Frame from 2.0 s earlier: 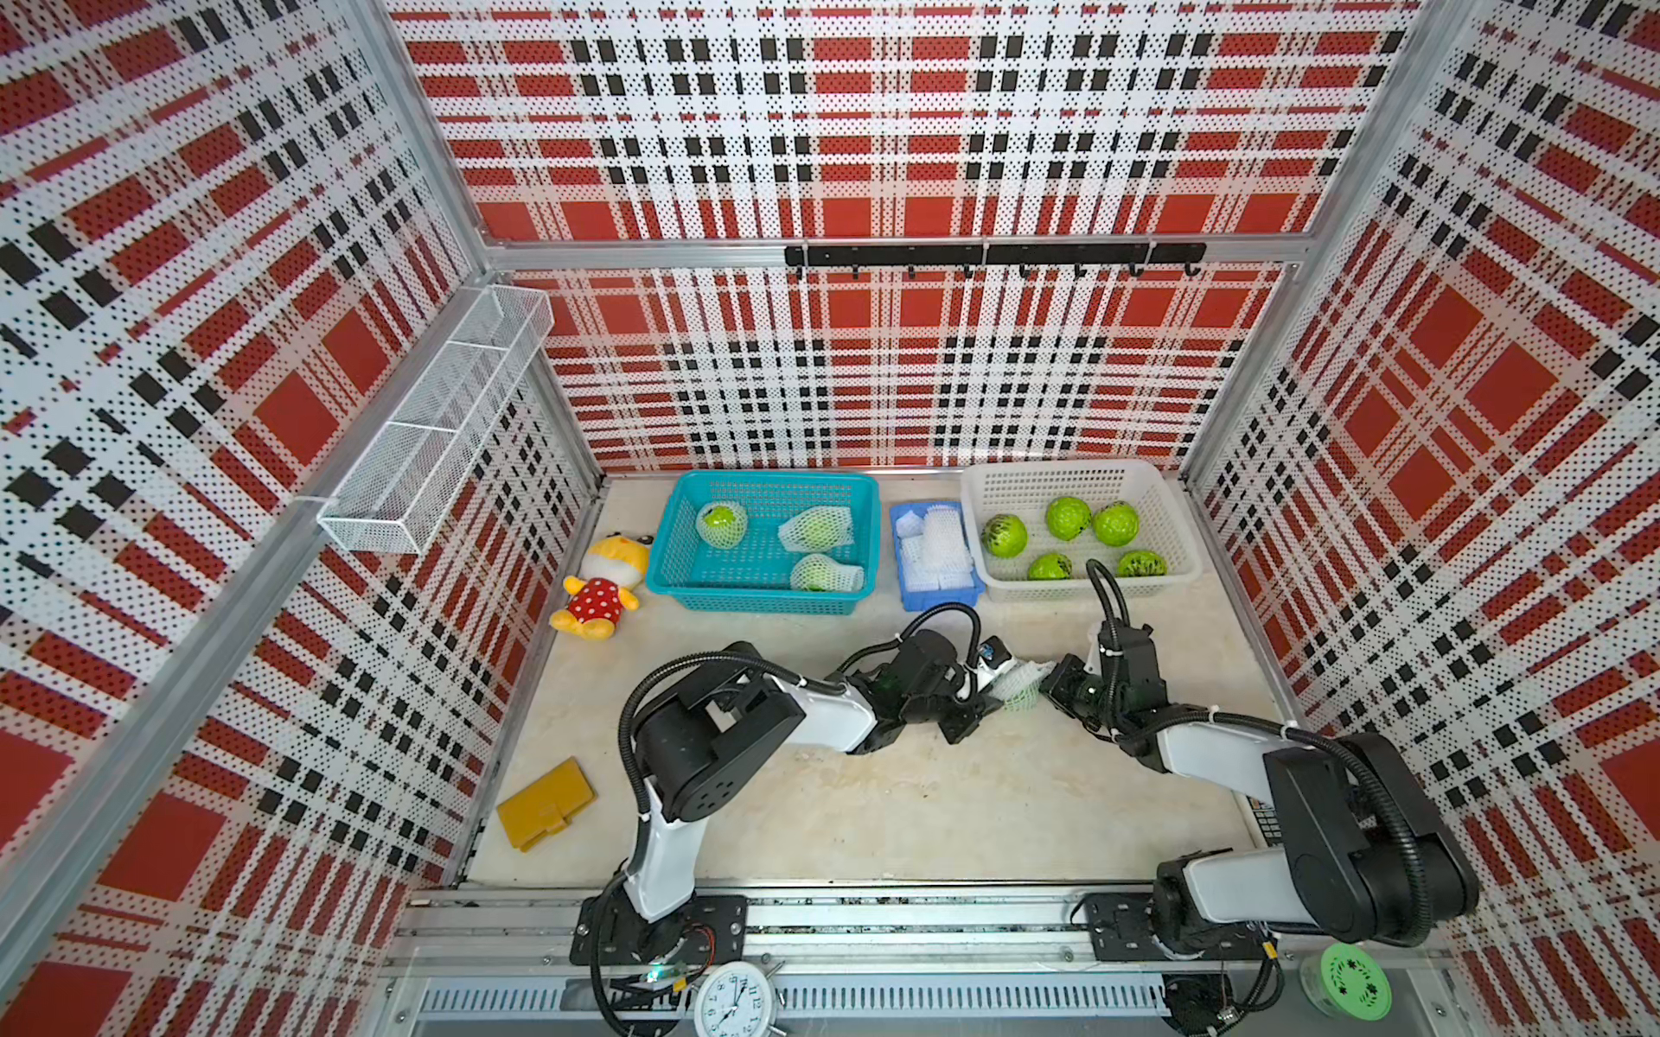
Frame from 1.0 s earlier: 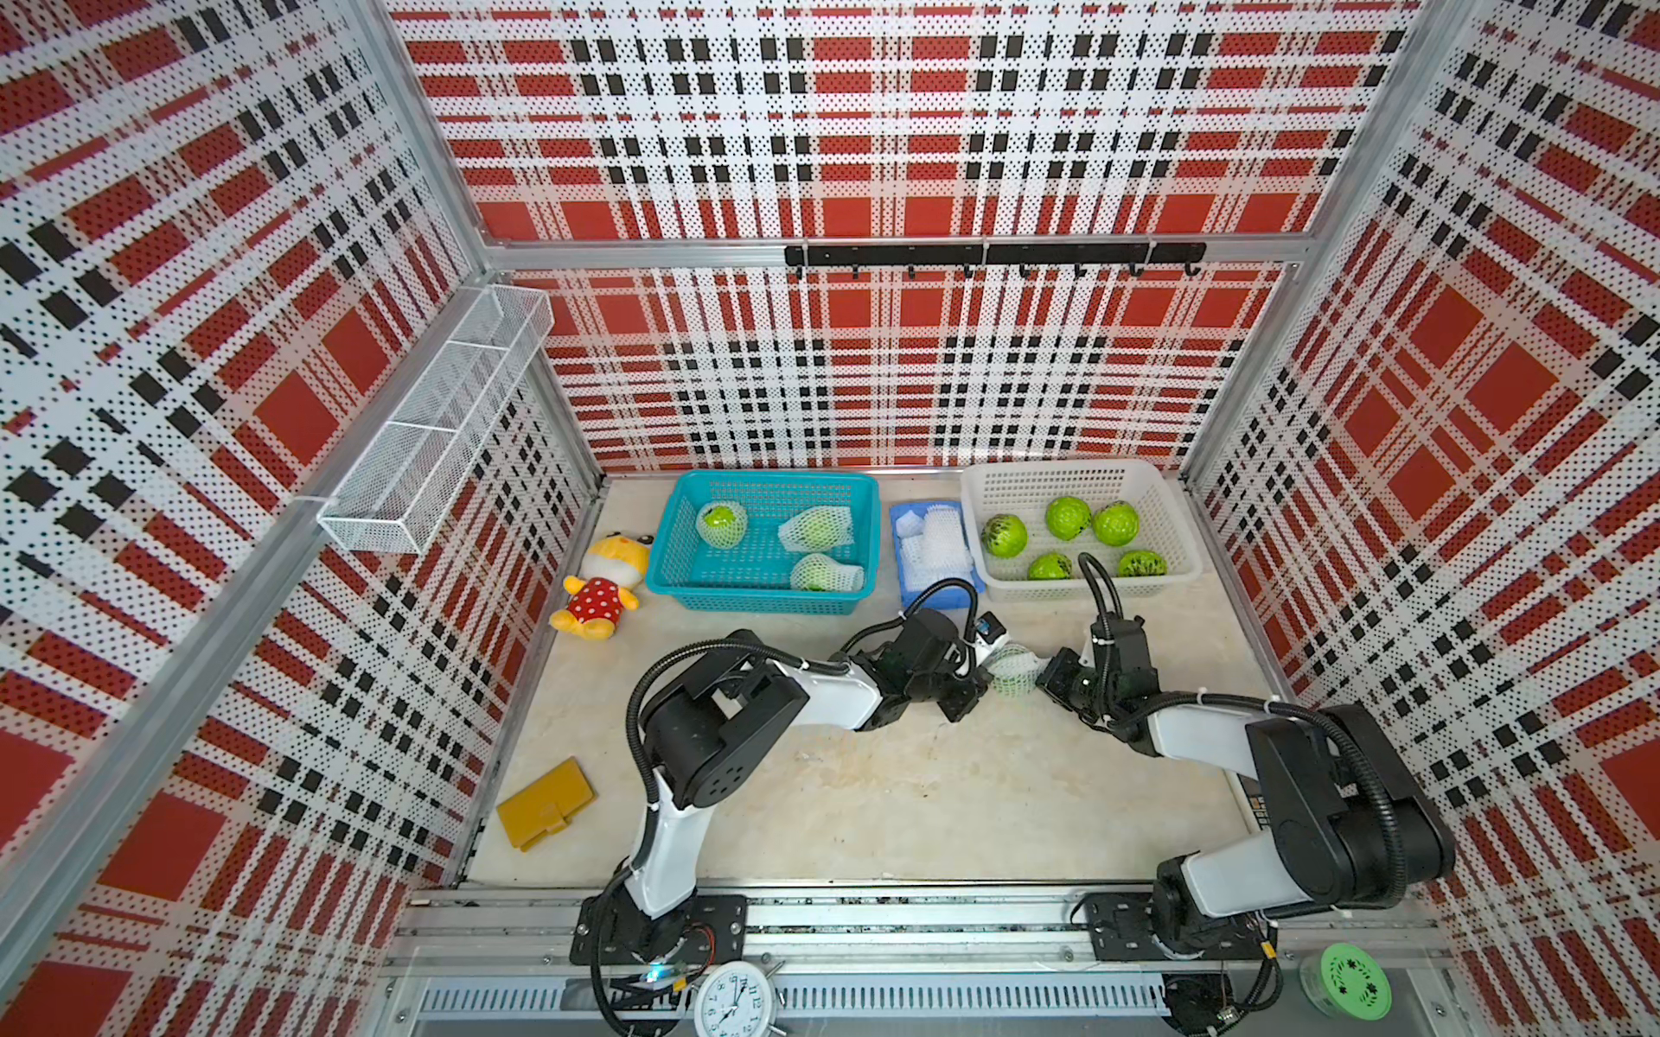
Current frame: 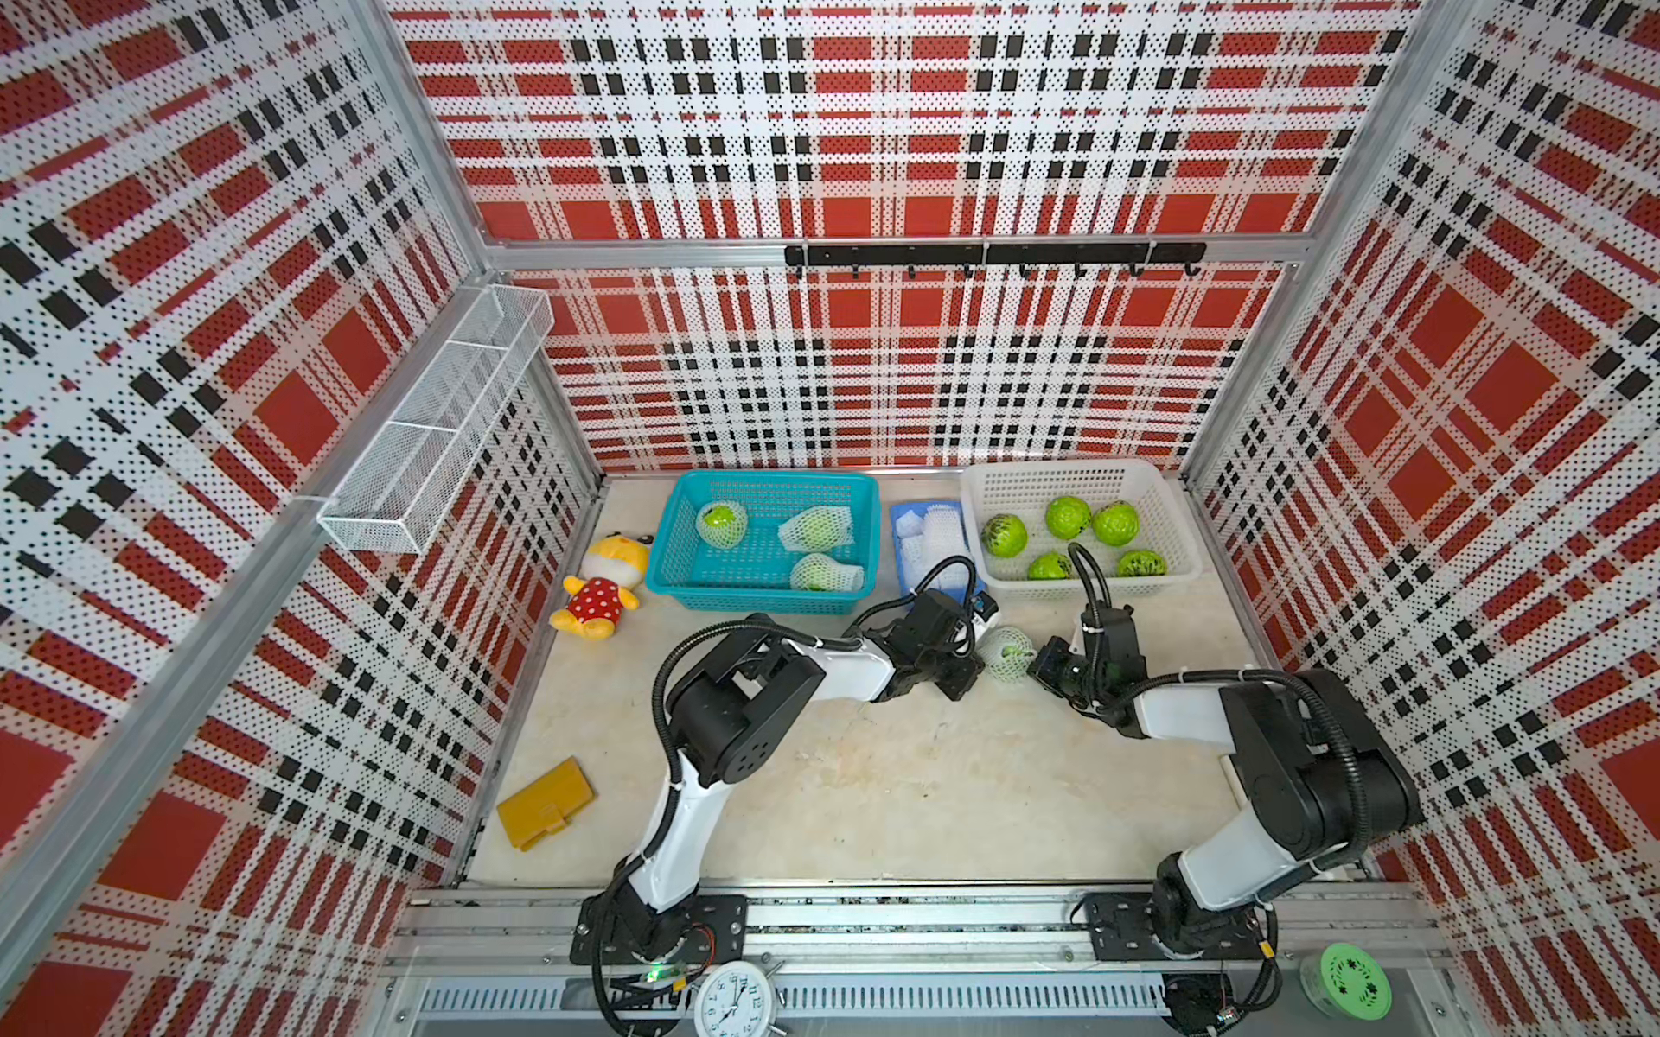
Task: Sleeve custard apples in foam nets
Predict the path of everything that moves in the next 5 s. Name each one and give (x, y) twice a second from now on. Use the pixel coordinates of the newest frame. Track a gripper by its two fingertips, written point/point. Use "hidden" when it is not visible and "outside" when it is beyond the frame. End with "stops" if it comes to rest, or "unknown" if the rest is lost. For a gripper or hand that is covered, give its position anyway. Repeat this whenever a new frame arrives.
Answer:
robot's left gripper: (977, 662)/(979, 663) (974, 655)/(979, 660) (974, 656)/(978, 660) (973, 656)/(978, 660) (973, 654)/(981, 662) (962, 644)/(992, 672) (932, 650)/(976, 689) (915, 652)/(961, 692) (900, 629)/(953, 668) stops
robot's right gripper: (1030, 660)/(1031, 661) (1030, 660)/(1031, 660) (1032, 649)/(1046, 658) (1037, 599)/(1070, 616) (997, 613)/(1032, 629) (995, 615)/(1029, 630) (1001, 617)/(1040, 639) (1025, 600)/(1071, 617) (998, 638)/(1053, 636) (999, 633)/(1046, 634) (1002, 637)/(1039, 640)

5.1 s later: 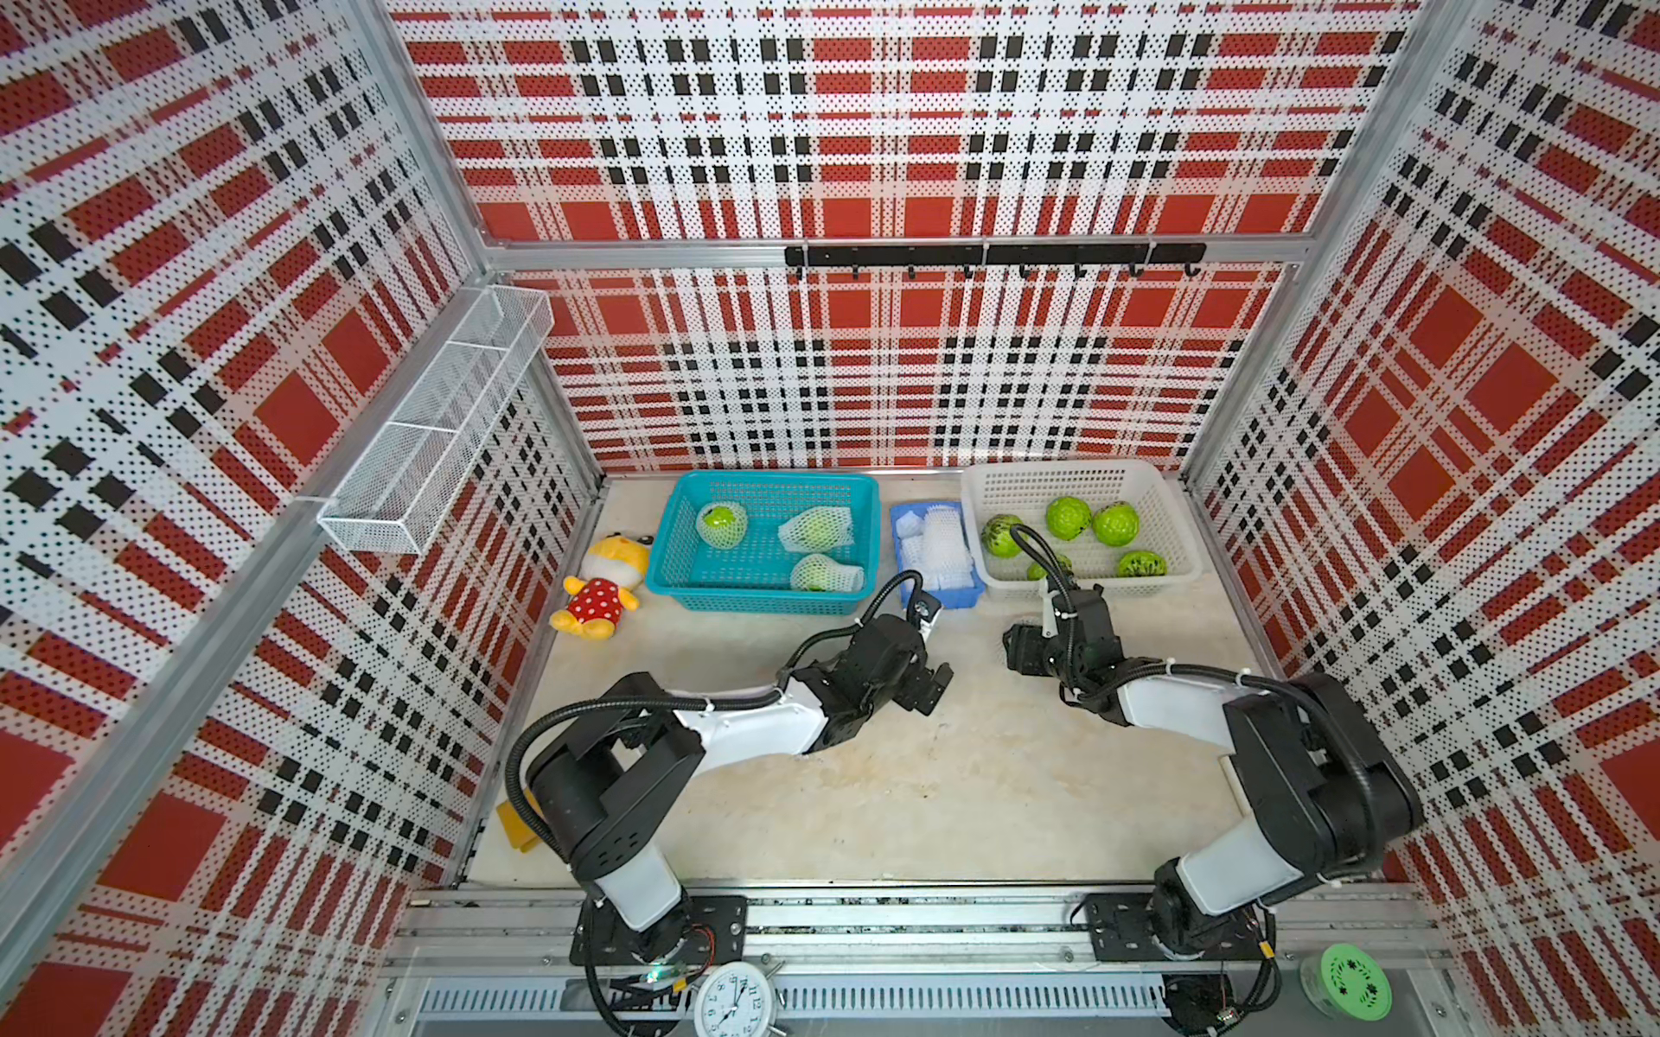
green custard apple: (1022, 648) (1012, 576) (843, 531) (788, 534) (764, 547) (752, 558) (757, 568) stops
white foam net: (1022, 646) (1012, 573) (840, 531) (788, 534) (764, 547) (752, 558) (757, 565) stops
robot's left gripper: (891, 629)/(945, 666) (808, 552)/(878, 584) (680, 561)/(759, 571) (663, 573)/(741, 579) (670, 580)/(746, 586) (674, 584)/(749, 591) (676, 587)/(750, 594) (673, 587)/(748, 594) (669, 571)/(746, 583) (726, 547)/(798, 564) (867, 569)/(925, 600)
robot's right gripper: (1006, 635)/(1042, 638) (984, 568)/(1021, 570) (829, 520)/(858, 524) (774, 522)/(795, 528) (733, 551)/(759, 542) (738, 564)/(767, 547) (735, 571)/(768, 545) (731, 572)/(770, 540) (777, 456)/(831, 429) (940, 455)/(1002, 453) (1041, 494)/(1098, 512)

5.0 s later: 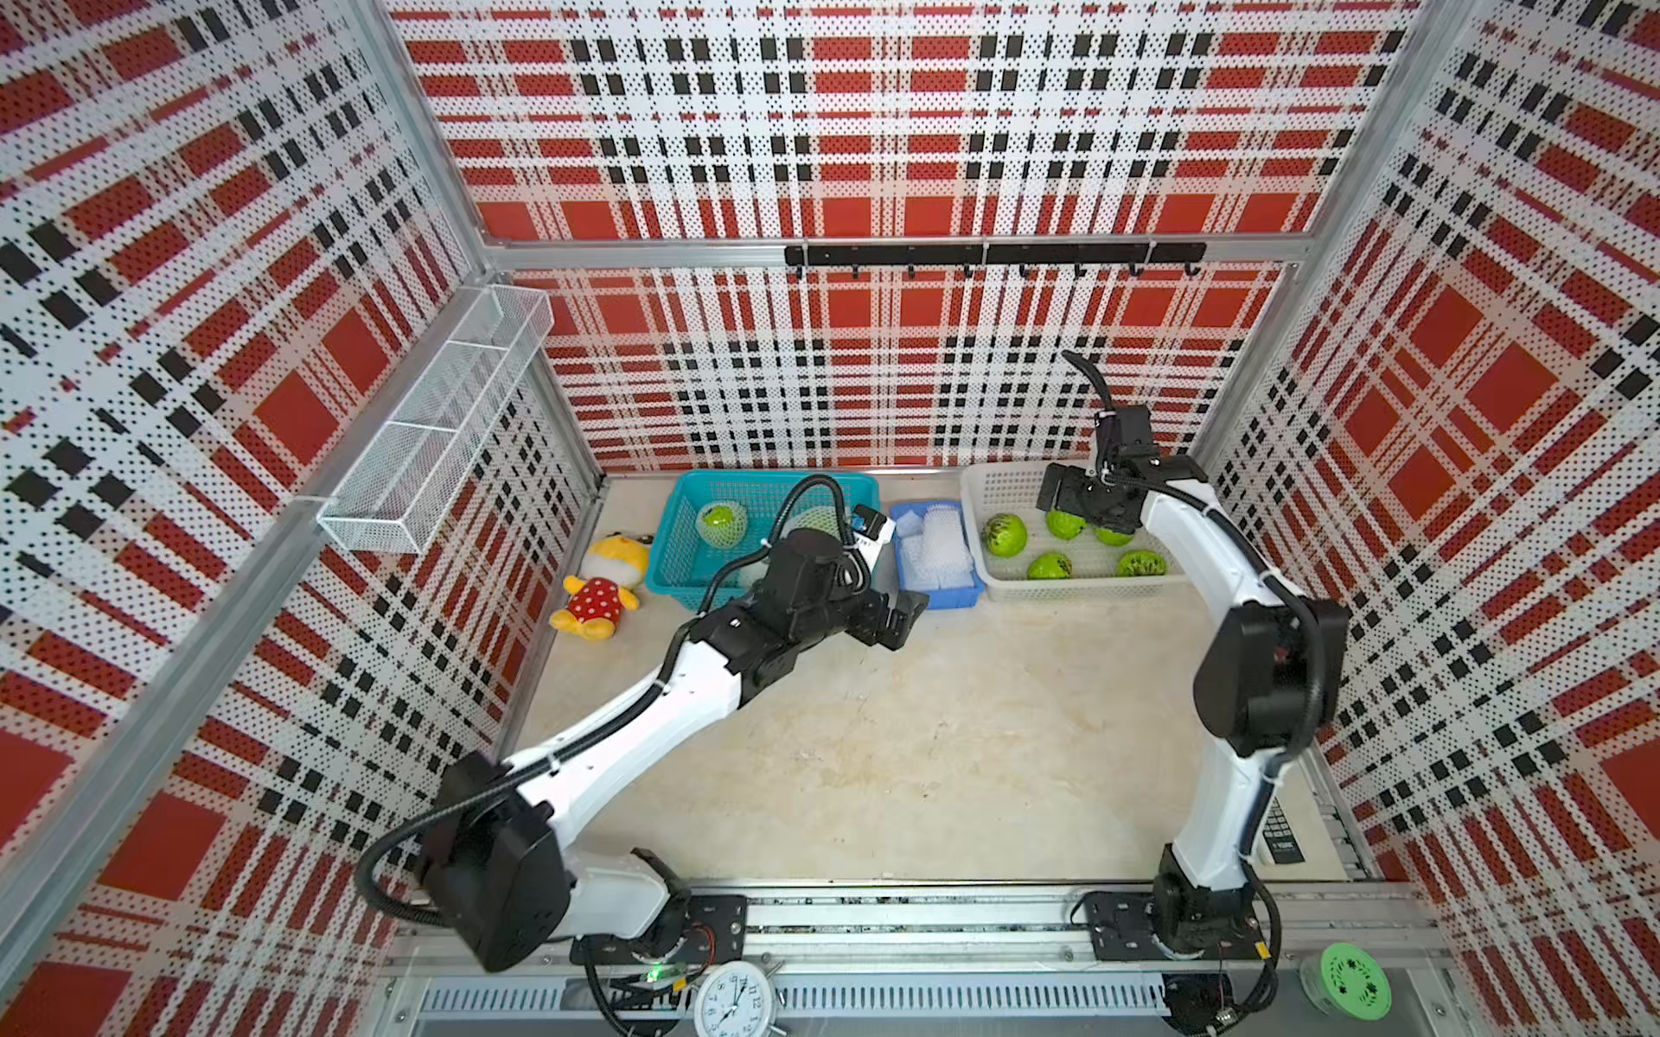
green custard apple: (1066, 516) (1066, 516) (1066, 516) hidden hidden hidden (980, 700) (968, 700) stops
robot's left gripper: (867, 569)/(925, 600) (900, 565)/(955, 594) (906, 562)/(962, 591) (899, 559)/(954, 586) (888, 559)/(945, 587) (795, 558)/(864, 587) (790, 630)/(854, 653) (795, 643)/(858, 667) (798, 646)/(860, 670) (797, 624)/(862, 647) (791, 561)/(859, 576)
robot's right gripper: (1041, 494)/(1098, 512) (1041, 503)/(1089, 531) (1041, 508)/(1078, 540) (1050, 502)/(1080, 526) (1026, 494)/(1064, 509) (991, 540)/(1038, 545) (959, 715)/(1003, 719) (939, 726)/(997, 725) (932, 714)/(991, 710) (924, 676)/(984, 667) (952, 543)/(1000, 551)

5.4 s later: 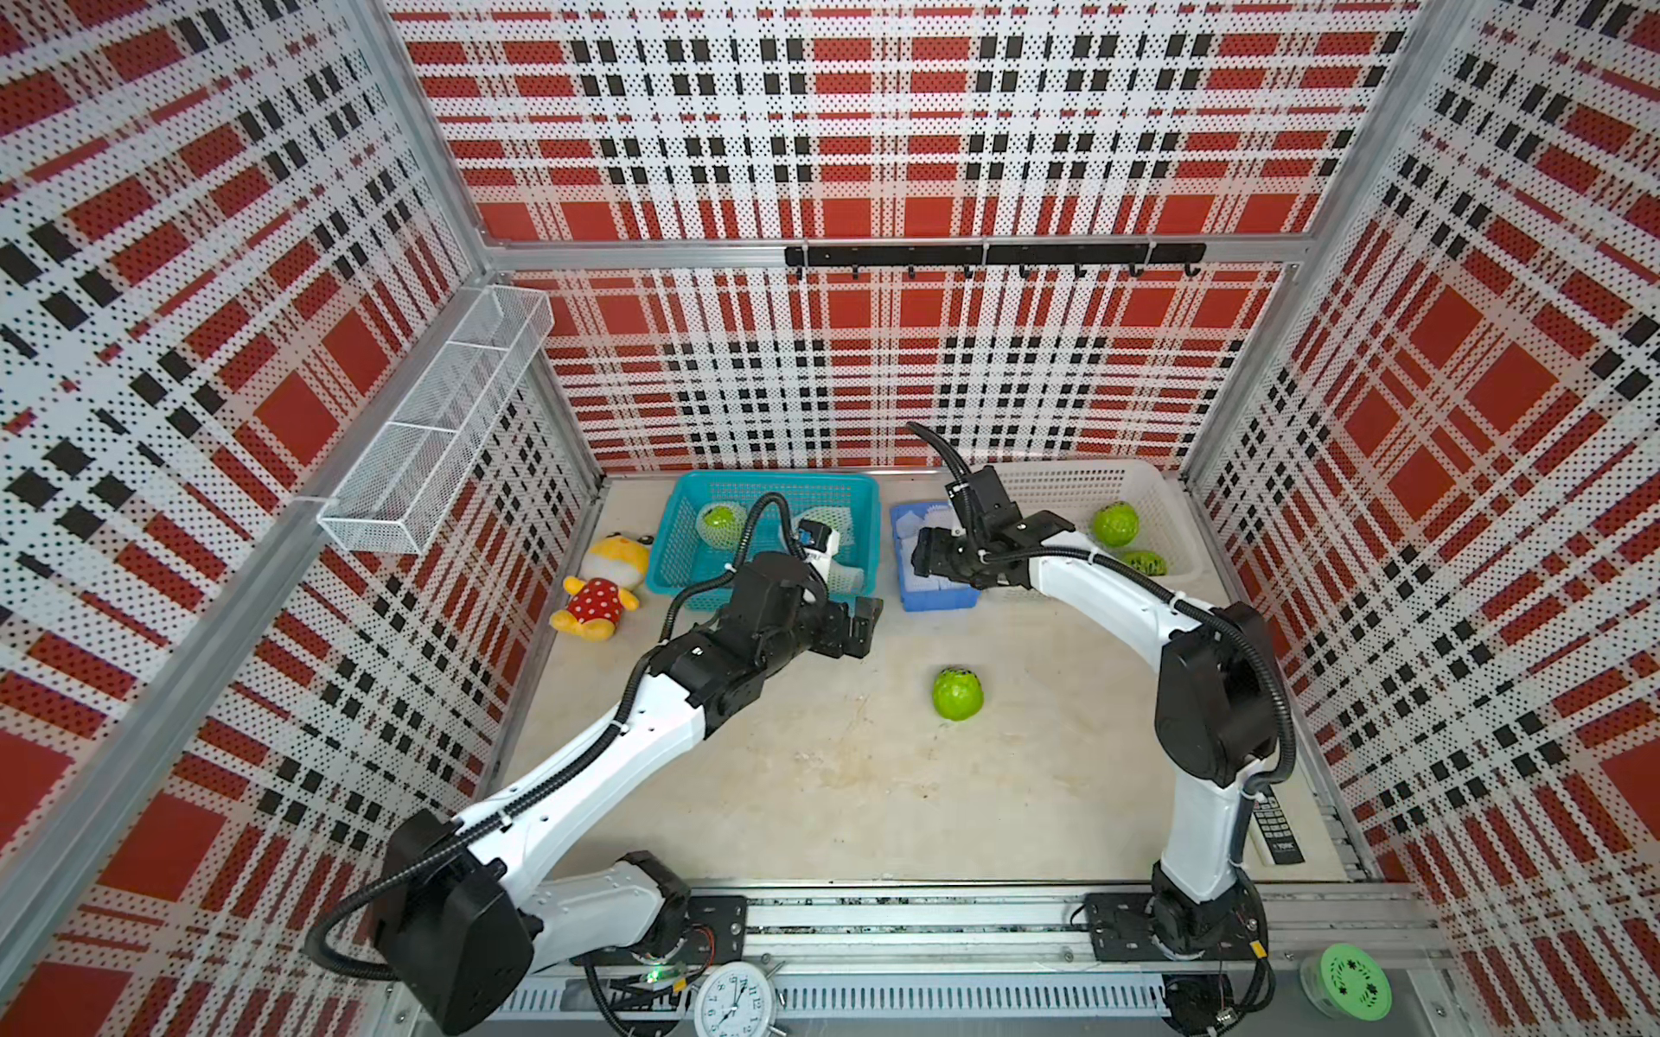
white foam net: (936, 544) (936, 544) (936, 544) (936, 541) (938, 525) (951, 533) (960, 580) (950, 594) (947, 594) (931, 588) (946, 619)
robot's left gripper: (818, 588)/(882, 606) (825, 583)/(889, 602) (820, 579)/(884, 598) (811, 579)/(875, 597) (808, 576)/(872, 594) (807, 577)/(867, 600) (883, 640)/(907, 639) (919, 622)/(931, 616) (934, 603)/(938, 600) (917, 594)/(918, 594) (934, 618)/(937, 620)
robot's right gripper: (914, 556)/(957, 564) (907, 558)/(938, 587) (909, 535)/(932, 566) (914, 529)/(929, 551) (924, 541)/(925, 542) (935, 549)/(935, 550) (969, 629)/(970, 629) (954, 643)/(955, 643) (950, 651)/(951, 651) (976, 666)/(997, 657) (1005, 638)/(1043, 625)

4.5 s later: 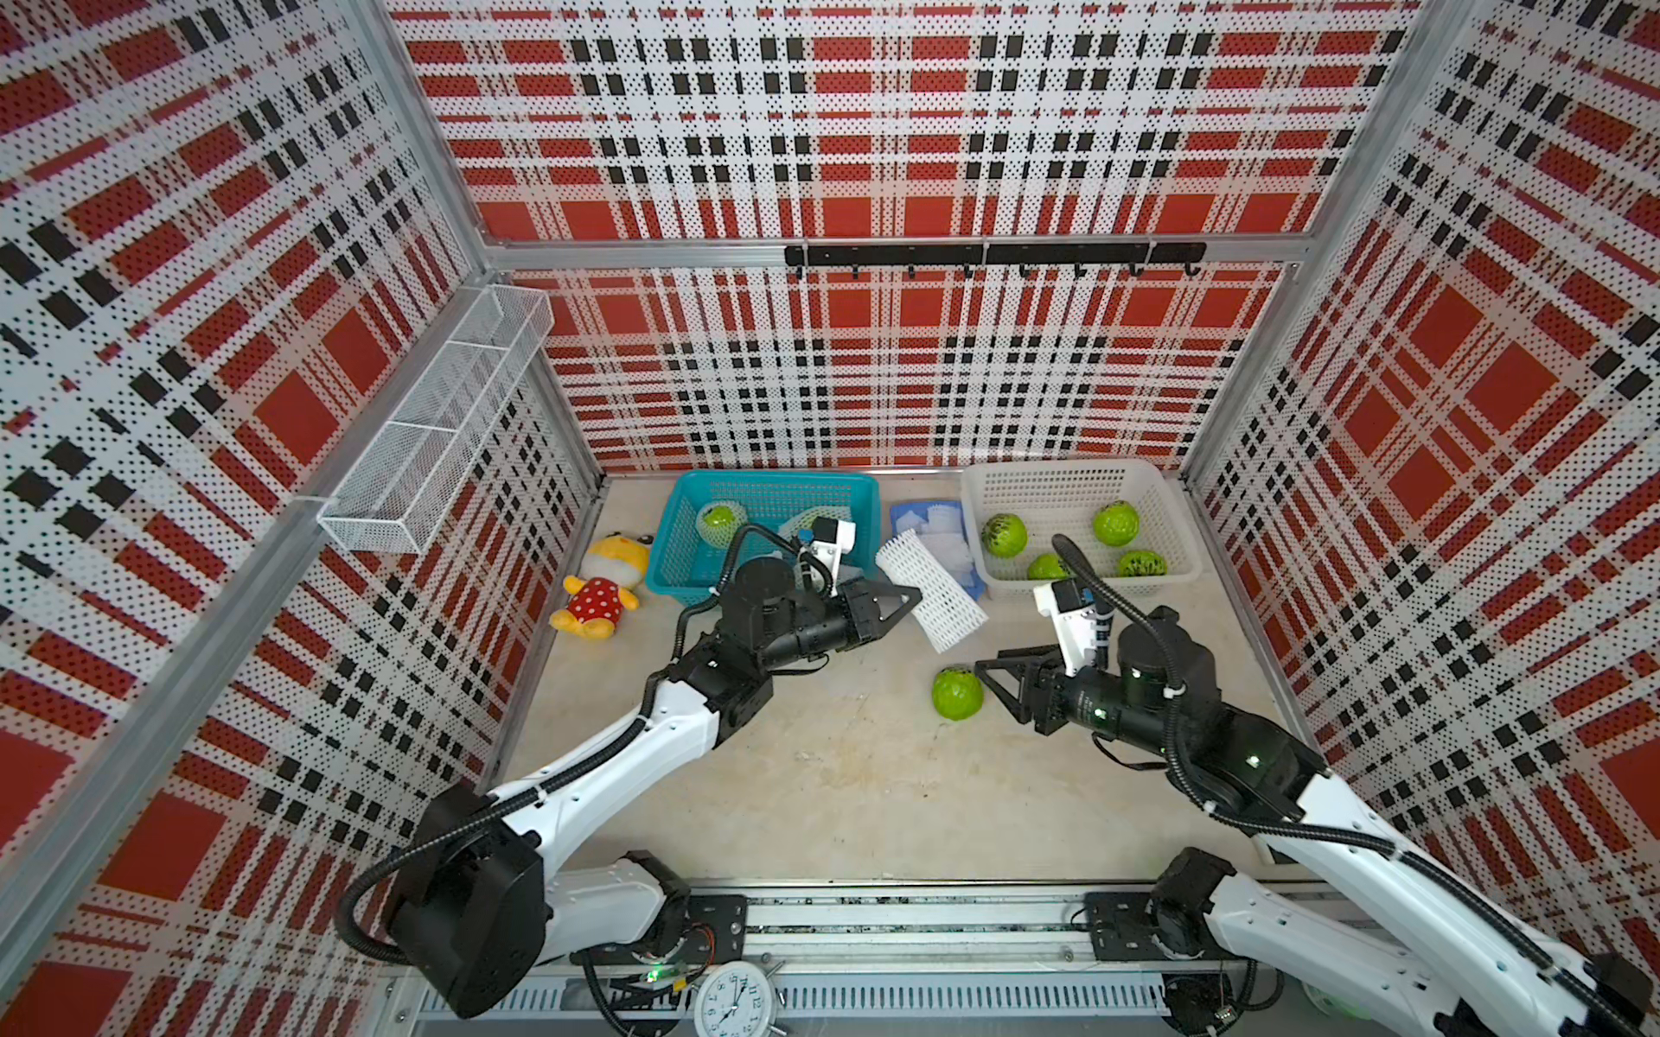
green custard apple: (957, 692) (957, 692) (957, 692) (957, 692) (958, 693) (959, 694) (961, 697) (963, 708) (966, 727) (967, 737) (966, 741)
white foam net: (931, 588) (946, 619) (958, 640) (962, 637) (962, 627) (962, 626) (963, 633) (966, 656) (967, 678) (969, 688) (969, 695)
robot's left gripper: (917, 594)/(918, 594) (934, 618)/(937, 620) (952, 649)/(954, 651) (958, 641)/(961, 643) (954, 633)/(956, 635) (956, 641)/(959, 643) (955, 640)/(958, 642) (954, 656)/(956, 658) (956, 683)/(959, 685) stops
robot's right gripper: (976, 666)/(997, 657) (1005, 638)/(1043, 625) (971, 656)/(1000, 642) (978, 633)/(998, 626) (973, 627)/(991, 621) (991, 612)/(1015, 607) (990, 615)/(1015, 612) (996, 613)/(1021, 610) (1009, 651)/(1035, 650) (996, 739)/(1025, 738) (986, 767)/(1013, 770)

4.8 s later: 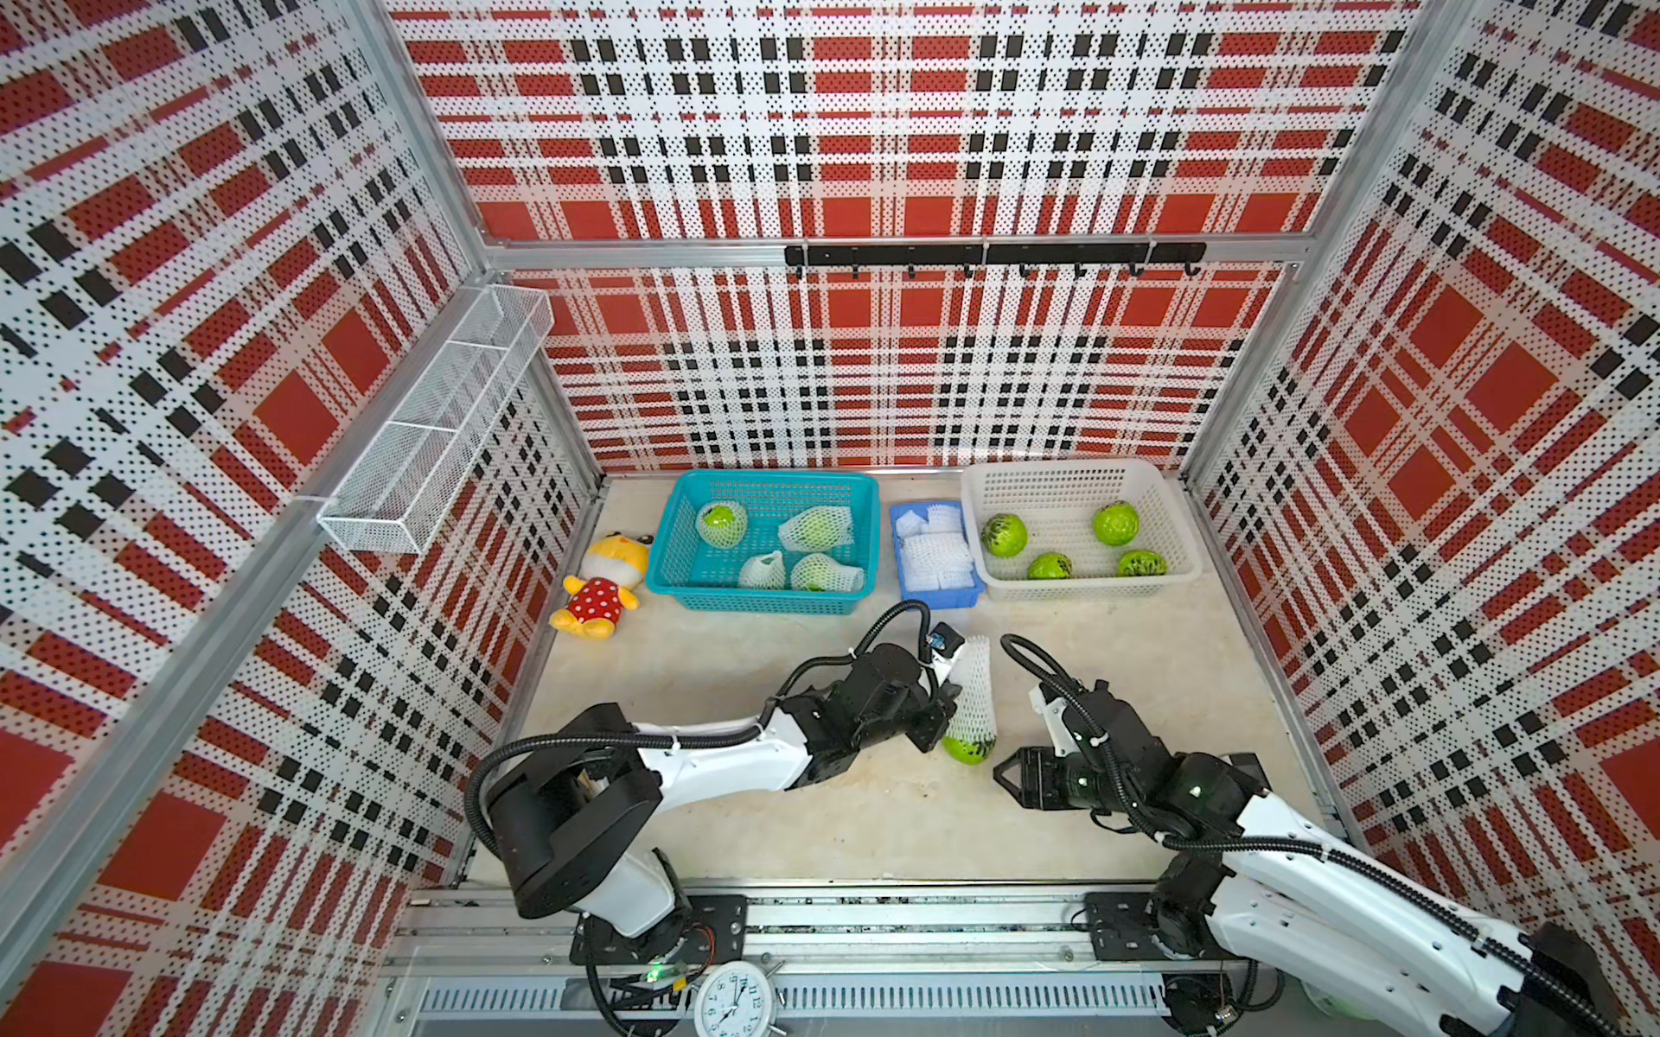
white foam net: (970, 690) (967, 703) (967, 708) (967, 713) (970, 713) (974, 717) stops
robot's left gripper: (956, 688)/(959, 691) (953, 700)/(956, 703) (956, 704)/(958, 707) (955, 709)/(957, 712) (956, 710)/(959, 713) (957, 714)/(960, 717) (952, 714)/(963, 726) (934, 706)/(976, 753) (939, 705)/(978, 749) (953, 726)/(969, 746) (946, 726)/(963, 747)
robot's right gripper: (995, 773)/(1023, 773) (978, 763)/(1001, 766) (988, 736)/(1014, 737) (980, 734)/(998, 733) (980, 748)/(996, 746) (990, 752)/(991, 752) stops

